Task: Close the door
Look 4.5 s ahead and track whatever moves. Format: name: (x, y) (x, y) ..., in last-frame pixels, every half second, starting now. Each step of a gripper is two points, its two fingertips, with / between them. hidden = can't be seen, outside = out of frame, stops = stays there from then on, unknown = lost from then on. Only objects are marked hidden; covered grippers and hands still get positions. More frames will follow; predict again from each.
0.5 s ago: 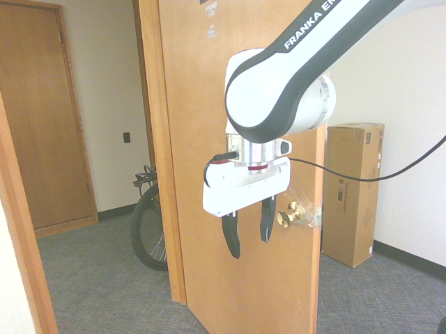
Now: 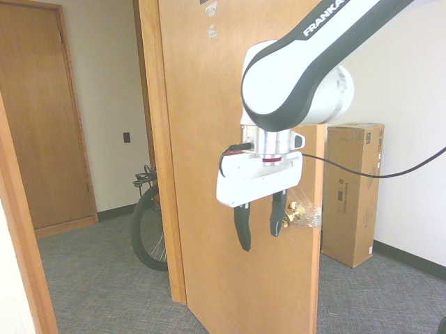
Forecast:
wooden door with brass knob: (245, 163) (245, 163) (245, 163) (245, 163) (245, 163) (244, 163) (229, 163) (188, 164) (137, 162) (110, 161)
robot gripper: (248, 250)/(275, 236) (290, 218)/(317, 211) (332, 186)/(359, 186) (359, 166)/(387, 171) (353, 164)/(380, 171) (329, 167)/(354, 176) (286, 177)/(311, 185) (213, 190)/(241, 192) (123, 189)/(156, 189) (67, 194)/(104, 191)

